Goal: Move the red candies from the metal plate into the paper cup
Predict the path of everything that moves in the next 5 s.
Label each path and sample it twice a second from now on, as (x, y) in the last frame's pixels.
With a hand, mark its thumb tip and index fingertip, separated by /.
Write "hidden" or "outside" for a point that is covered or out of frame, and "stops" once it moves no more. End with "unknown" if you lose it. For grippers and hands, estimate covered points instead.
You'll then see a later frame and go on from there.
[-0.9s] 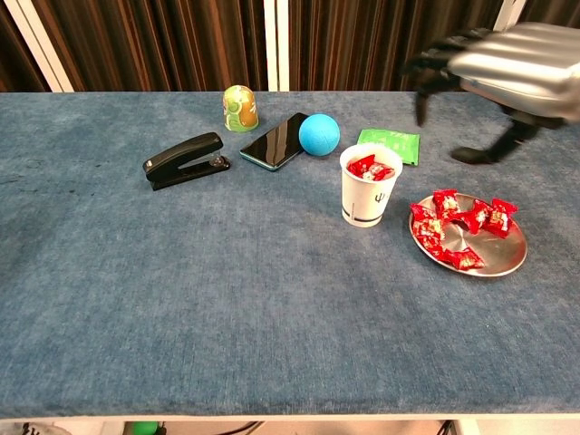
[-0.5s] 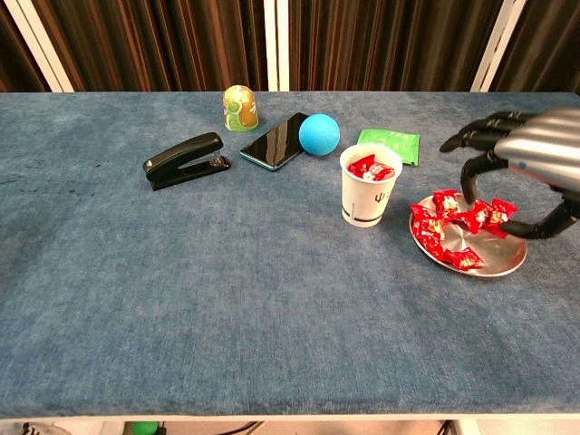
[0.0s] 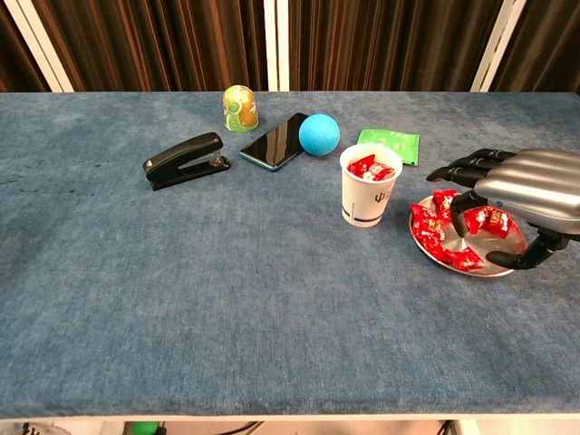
red wrapped candy: (463, 259) (463, 259) (463, 257) (467, 253) (456, 147) (387, 129) (365, 160) stops
silver and black robot hand: (489, 257)/(461, 234) (477, 267)/(450, 245) (471, 266)/(451, 249) (474, 262)/(460, 243) (461, 159)/(450, 137) (392, 141)/(383, 121) (382, 149)/(357, 129) (449, 147)/(421, 122) (518, 193)/(494, 171) (518, 217)/(494, 197) (517, 226)/(494, 207)

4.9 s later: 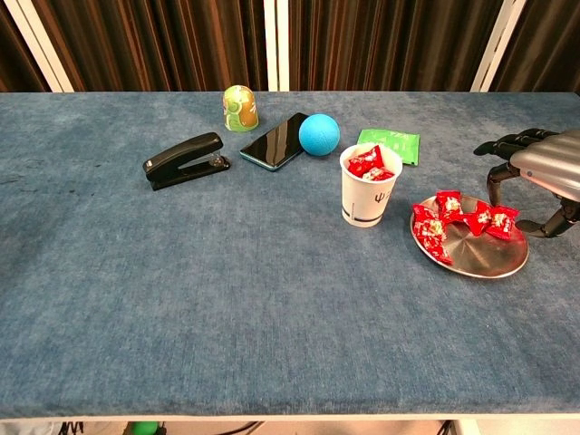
red wrapped candy: (502, 222) (502, 223) (504, 225) (507, 224) (507, 217) (488, 185) (430, 143) (384, 146) (375, 162) stops
silver and black robot hand: (518, 225)/(496, 206) (510, 232)/(489, 210) (511, 236)/(492, 216) (510, 233)/(496, 217) (510, 226)/(498, 211) (490, 194)/(480, 179) (432, 154)/(423, 136) (387, 156)/(375, 140) (399, 149)/(370, 121) outside outside

